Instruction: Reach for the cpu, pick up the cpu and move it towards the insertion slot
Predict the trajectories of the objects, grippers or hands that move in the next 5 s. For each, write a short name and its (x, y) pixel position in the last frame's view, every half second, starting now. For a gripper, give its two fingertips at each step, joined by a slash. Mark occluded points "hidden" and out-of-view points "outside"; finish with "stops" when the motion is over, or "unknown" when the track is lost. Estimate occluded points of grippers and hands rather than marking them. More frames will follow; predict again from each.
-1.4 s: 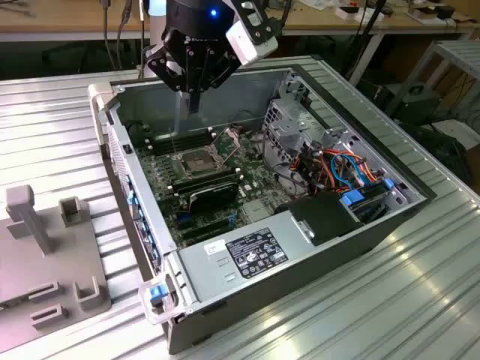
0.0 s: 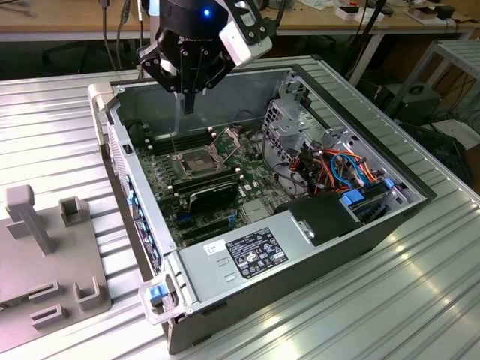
gripper: (186, 110)/(186, 110) (185, 110)/(184, 110) (183, 110)/(183, 110) (182, 110)/(182, 110) (181, 111)/(181, 111) (180, 111)/(179, 111) (179, 111)/(178, 111) (178, 111)/(177, 111) (177, 111)/(176, 111) stops

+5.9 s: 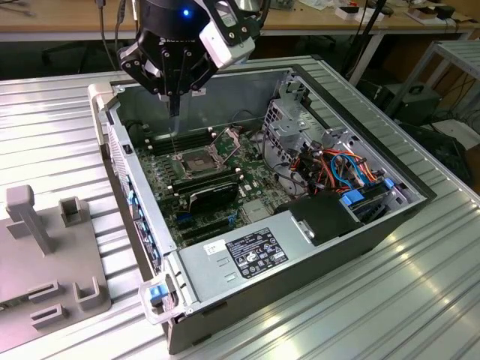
gripper: (171, 112)/(171, 112) (170, 112)/(170, 112) (169, 112)/(169, 112) (168, 113)/(167, 113) (166, 113)/(166, 113) (165, 113)/(164, 113) (163, 113)/(163, 113) (162, 113)/(161, 113) (160, 114)/(159, 114) (156, 114)/(156, 114) (154, 115)/(153, 115)

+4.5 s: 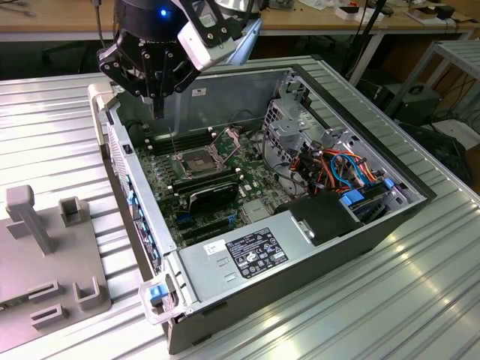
gripper: (156, 114)/(156, 114) (154, 115)/(153, 115) (150, 115)/(149, 115) (147, 116)/(147, 116) (144, 116)/(144, 116) (141, 117)/(141, 117) (139, 117)/(138, 117) (136, 117)/(136, 117) (133, 118)/(133, 118) (130, 118)/(130, 118) (128, 119)/(128, 119)

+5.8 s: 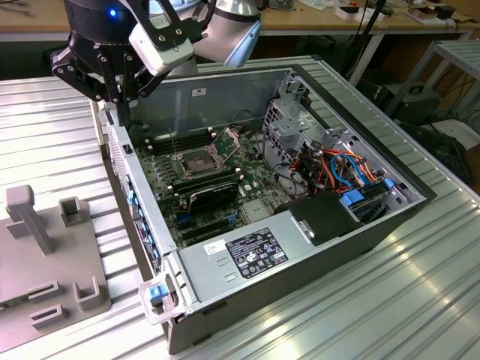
gripper: (123, 119)/(122, 119) (120, 120)/(119, 120) (116, 120)/(116, 120) (113, 121)/(113, 121) (111, 121)/(111, 121) (108, 122)/(107, 122) (105, 122)/(104, 122) (101, 123)/(101, 123) (98, 123)/(98, 123) (95, 124)/(94, 124) (90, 124)/(90, 125)

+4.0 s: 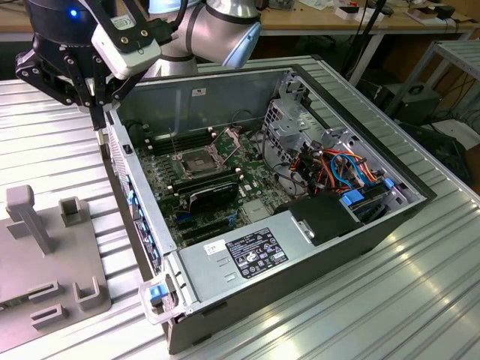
gripper: (98, 123)/(98, 123) (95, 124)/(94, 124) (90, 124)/(90, 125) (87, 125)/(86, 125) (84, 126)/(84, 126) (79, 126)/(79, 126) (76, 127)/(75, 127) (73, 127)/(73, 127) (70, 128)/(69, 128) (65, 129)/(64, 129) (61, 129)/(61, 129)

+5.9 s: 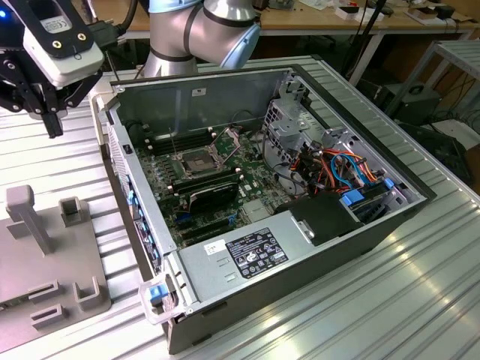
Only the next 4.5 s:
gripper: (55, 130)/(55, 130) (52, 131)/(51, 131) (48, 132)/(48, 132) (45, 132)/(44, 132) (42, 133)/(41, 133) (38, 133)/(37, 133) (35, 134)/(34, 134) (31, 135)/(30, 135) (27, 135)/(26, 135) (23, 136)/(23, 136)

